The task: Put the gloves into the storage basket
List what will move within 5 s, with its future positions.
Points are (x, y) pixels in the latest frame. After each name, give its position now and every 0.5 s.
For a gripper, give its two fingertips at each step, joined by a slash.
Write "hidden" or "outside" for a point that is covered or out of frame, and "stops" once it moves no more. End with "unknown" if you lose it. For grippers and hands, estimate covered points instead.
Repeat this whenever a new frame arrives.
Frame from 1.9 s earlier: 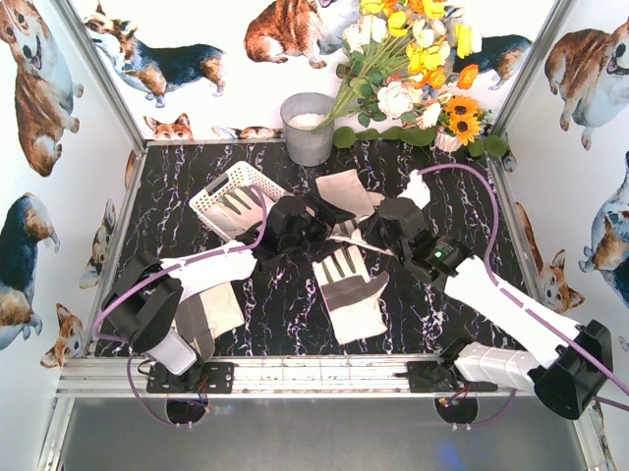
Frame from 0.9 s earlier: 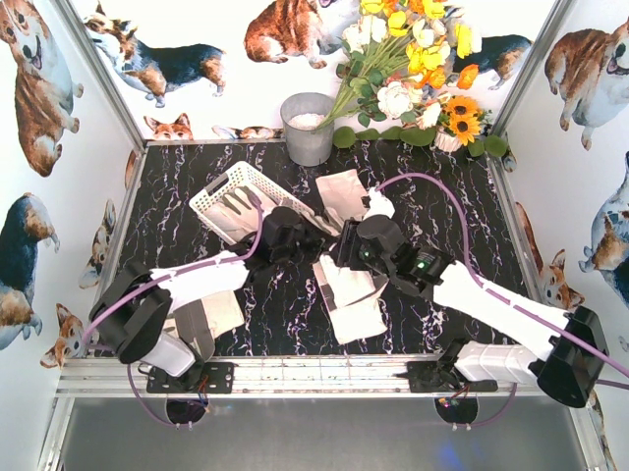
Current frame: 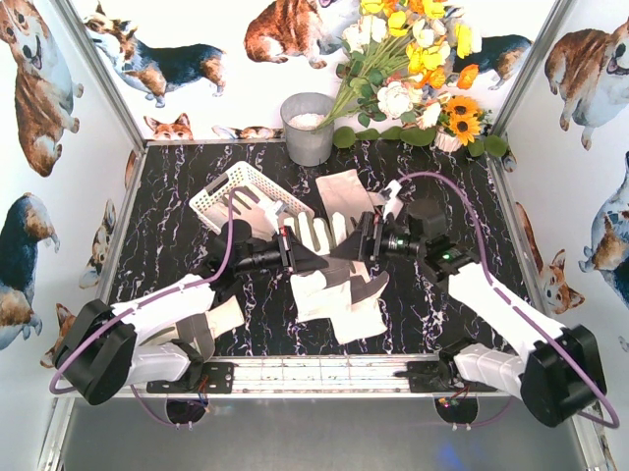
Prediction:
cream and grey work glove: (319, 267) (323, 271) (328, 274) (317, 292) (301, 309) (294, 316) (292, 316) (299, 312) (317, 305) (334, 298) (335, 296)
cream and grey work glove: (351, 293) (351, 293) (351, 293) (351, 293) (351, 293) (351, 293) (351, 293) (360, 292) (378, 290) (390, 289) (374, 291)
robot's left gripper: (328, 263)/(328, 263) (321, 271)/(325, 270) (310, 290)/(313, 290) (291, 311)/(291, 311) (271, 333)/(271, 333) (272, 333)/(275, 333) (260, 331)/(268, 328) (260, 327)/(260, 327) (281, 316)/(281, 316) (310, 308)/(310, 308) (311, 306)/(311, 306)
robot's right gripper: (331, 253)/(347, 255) (328, 264)/(329, 264) (334, 263)/(334, 263) (322, 286)/(322, 286) (320, 292)/(338, 288) (374, 268)/(399, 270) (371, 275)/(391, 281) (376, 283)/(378, 284) (401, 269)/(402, 269) (408, 270)/(409, 270) (372, 269)/(373, 269)

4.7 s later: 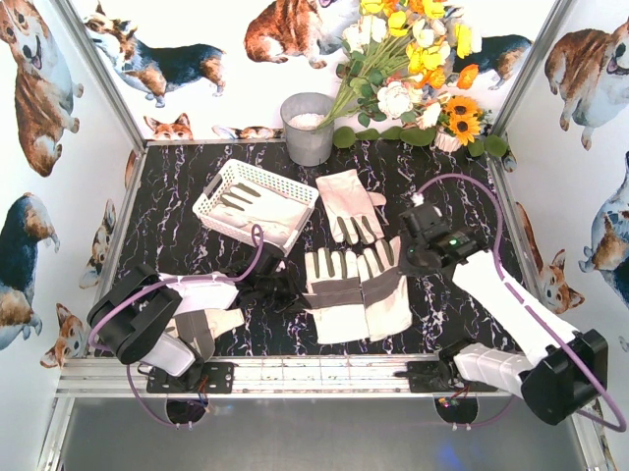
cream and grey work glove: (384, 289) (368, 291) (356, 293) (349, 293) (343, 294) stops
robot's left gripper: (311, 307)/(311, 307) (312, 306)/(312, 306) (312, 306)/(312, 306) (312, 305)/(312, 305) (313, 306)/(313, 306) (309, 305)/(313, 303) (291, 305)/(298, 302) (297, 299)/(301, 297) stops
robot's right gripper: (398, 271)/(399, 271) (358, 270)/(359, 270) (329, 270)/(330, 270) (314, 282)/(315, 282) (311, 292)/(311, 292) (311, 282)/(329, 282) (352, 270)/(369, 274) (355, 280)/(367, 283) (356, 285)/(364, 287) (356, 286)/(361, 287) (358, 286)/(359, 286)

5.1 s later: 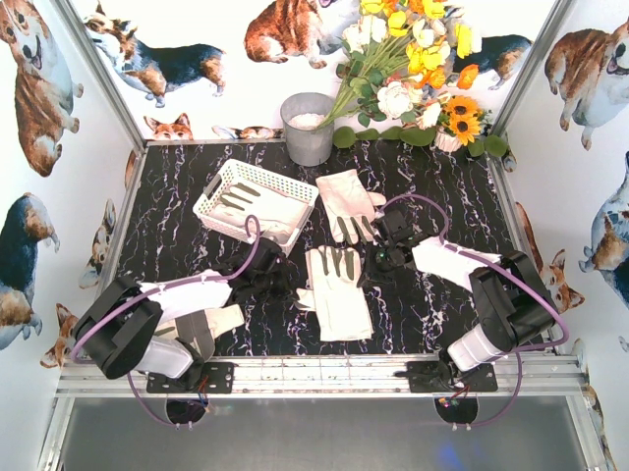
robot's left gripper: (299, 297)/(299, 297) (297, 300)/(297, 300) (296, 303)/(296, 303) (292, 307)/(297, 304) (292, 311)/(302, 306) (295, 308)/(305, 300) (299, 306)/(307, 297) stops
robot's right gripper: (358, 285)/(359, 285) (357, 278)/(357, 278) (355, 279)/(355, 279) (352, 274)/(363, 275) (323, 282)/(328, 283) (318, 301)/(319, 301) (317, 301)/(318, 301) (316, 299)/(319, 299) (339, 276)/(352, 279) (348, 283)/(361, 288) (340, 285)/(350, 289)

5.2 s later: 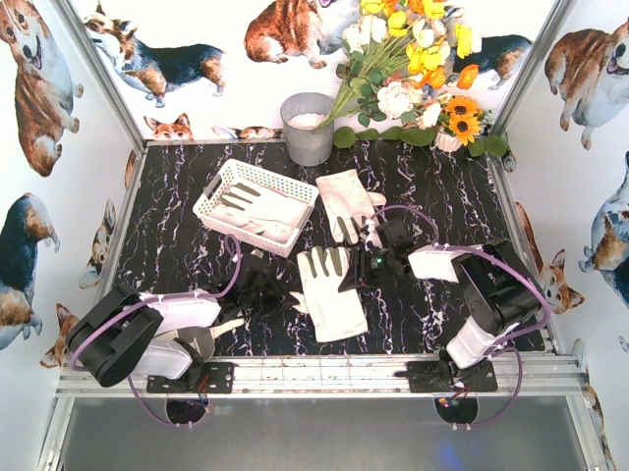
cream and grey work glove: (330, 294) (339, 279) (333, 246) (299, 203) (276, 192) (260, 185) (252, 182) (253, 190) (253, 198) (253, 198) (248, 200)
cream and grey work glove: (331, 293) (340, 277) (334, 245) (300, 201) (277, 190) (261, 183) (253, 180) (253, 188) (254, 196) (254, 196) (249, 198)
white perforated storage basket: (255, 207) (255, 207) (255, 207) (255, 207) (249, 206) (243, 206) (240, 205) (242, 208) (244, 208) (244, 210) (243, 214)
cream glove with olive finger stripes: (259, 209) (259, 209) (259, 209) (259, 209) (253, 209) (247, 208) (244, 208) (246, 209) (248, 209) (248, 211) (247, 215)
robot's left gripper: (298, 302)/(298, 302) (308, 294)/(308, 294) (312, 245)/(312, 245) (284, 225)/(284, 225) (271, 215)/(271, 215) (265, 216)/(265, 216) (256, 212)/(256, 212) (259, 217)/(259, 217) (263, 225)/(263, 225) (263, 227)/(265, 225) (247, 239)/(257, 231)
robot's right gripper: (340, 290)/(344, 291) (350, 289)/(351, 289) (352, 226)/(352, 226) (307, 194)/(307, 194) (276, 183)/(276, 182) (260, 177)/(260, 177) (250, 172)/(251, 172) (251, 180)/(252, 180) (250, 192)/(251, 191) (251, 191)/(251, 190) (249, 187)/(250, 186)

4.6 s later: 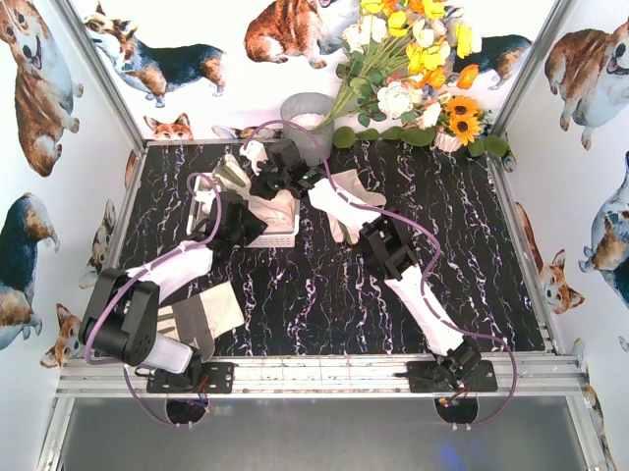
cream and grey work glove: (254, 198) (247, 201) (246, 206) (251, 216) (263, 224) (268, 228) stops
cream and grey work glove: (255, 196) (248, 199) (247, 204) (252, 214) (264, 222) (269, 226) stops
white perforated storage basket: (244, 210) (243, 215) (244, 217) (250, 223) (262, 228) (267, 230) stops
robot's left gripper: (263, 228)/(266, 225) (244, 239)/(254, 231) (201, 251)/(217, 234) (206, 255)/(220, 238) (214, 246)/(222, 238) (219, 242)/(226, 237) (214, 239)/(227, 230) (201, 216)/(216, 208) (256, 200)/(261, 199) (271, 185)/(274, 184) (262, 195)/(265, 193)
robot's right gripper: (251, 190)/(251, 189) (249, 187)/(249, 187) (247, 195)/(247, 194) (254, 207)/(254, 207) (270, 216)/(270, 216) (275, 220)/(276, 220) (272, 223)/(280, 215) (272, 200)/(286, 186) (286, 222)/(293, 219) (287, 231)/(289, 230) (288, 231)/(290, 231)

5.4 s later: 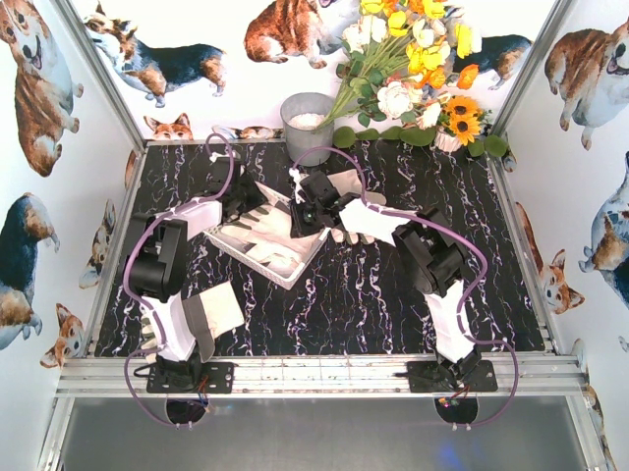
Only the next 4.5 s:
cream and grey work glove: (270, 228) (270, 228) (270, 229) (270, 229) (269, 229) (269, 229) (268, 229) (271, 224) (274, 218) (277, 215)
cream and grey work glove: (271, 226) (271, 226) (271, 227) (271, 227) (270, 227) (270, 227) (269, 228) (272, 222) (275, 216) (278, 213)
white perforated storage basket: (267, 232) (267, 232) (267, 232) (267, 232) (266, 231) (265, 230) (265, 230) (267, 225) (269, 219) (269, 217)
robot's left gripper: (264, 200)/(266, 199) (265, 180)/(267, 179) (266, 189)/(267, 188) (265, 197)/(266, 197) (260, 188)/(269, 183) (215, 202)/(231, 193) (202, 224)/(217, 213) (209, 231)/(221, 223) (217, 227)/(228, 219) (196, 242)/(214, 228)
robot's right gripper: (291, 235)/(292, 234) (289, 236)/(290, 236) (288, 237)/(290, 236) (290, 235)/(293, 234) (281, 234)/(292, 230) (259, 243)/(272, 230) (252, 239)/(264, 226) (255, 229)/(265, 220) (254, 219)/(264, 214) (244, 215)/(262, 205)

